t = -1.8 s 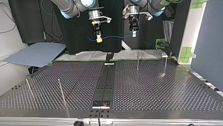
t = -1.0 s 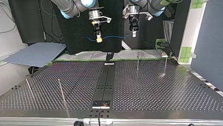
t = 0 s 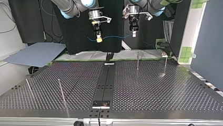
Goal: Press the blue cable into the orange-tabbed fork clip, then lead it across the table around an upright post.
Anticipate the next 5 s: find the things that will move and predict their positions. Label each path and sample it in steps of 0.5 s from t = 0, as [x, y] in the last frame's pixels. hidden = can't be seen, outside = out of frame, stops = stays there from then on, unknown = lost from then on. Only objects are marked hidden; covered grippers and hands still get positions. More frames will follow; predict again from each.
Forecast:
blue cable: [125, 37] [125, 37] [125, 37] [125, 37] [125, 37] [125, 37] [125, 35] [127, 33] [129, 33] [128, 34] [128, 35]
robot's right gripper: [100, 40] [100, 40] [100, 40] [100, 40] [100, 40] [100, 40] [100, 40] [100, 40] [106, 34] [106, 30] [105, 34]

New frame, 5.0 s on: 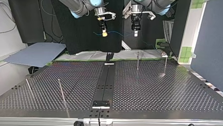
blue cable: [128, 35] [126, 40] [123, 43] [124, 44] [126, 46] [126, 48] [127, 48] [127, 50] [128, 51] [127, 52] [126, 53]
robot's left gripper: [136, 36] [137, 40] [140, 41] [142, 43] [146, 48] [145, 47] [143, 47] [144, 51] [146, 53] [145, 55] [145, 55]
robot's right gripper: [105, 34] [100, 41] [94, 48] [98, 48] [101, 48] [103, 49] [103, 50] [104, 51] [103, 51] [103, 52] [101, 52]

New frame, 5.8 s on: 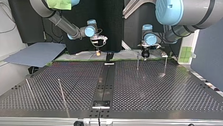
robot's left gripper: [145, 60] [147, 62] [147, 61] [146, 57] [143, 50] [142, 45] [139, 44] [139, 48] [142, 50] [141, 48] [140, 50]
robot's right gripper: [99, 53] [96, 57] stops

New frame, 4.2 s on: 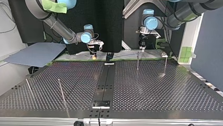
robot's left gripper: [142, 50] [141, 49] [140, 50] [140, 50] [139, 49] [136, 52] [134, 55] [132, 54] [131, 54] stops

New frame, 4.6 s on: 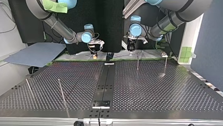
robot's left gripper: [130, 54] [130, 55] [128, 60] [128, 64] [127, 62] [126, 62] [127, 62] [129, 60] [129, 61] [127, 61] [126, 60]

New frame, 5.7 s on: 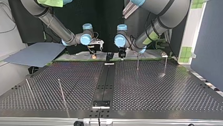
blue cable: [123, 57] [122, 59] [120, 63] [117, 68] [113, 71] [107, 78] [102, 84] [97, 85] [92, 91] [86, 93] [83, 93]
robot's left gripper: [122, 60] [119, 62] [119, 67] [120, 71] [120, 72] [117, 80] [111, 86] [101, 86] [95, 95] [88, 96] [80, 98]
robot's right gripper: [94, 56] [93, 59] [91, 65] [87, 71] [80, 79] [68, 85] [61, 86] [54, 88] [45, 89] [37, 89] [32, 89]

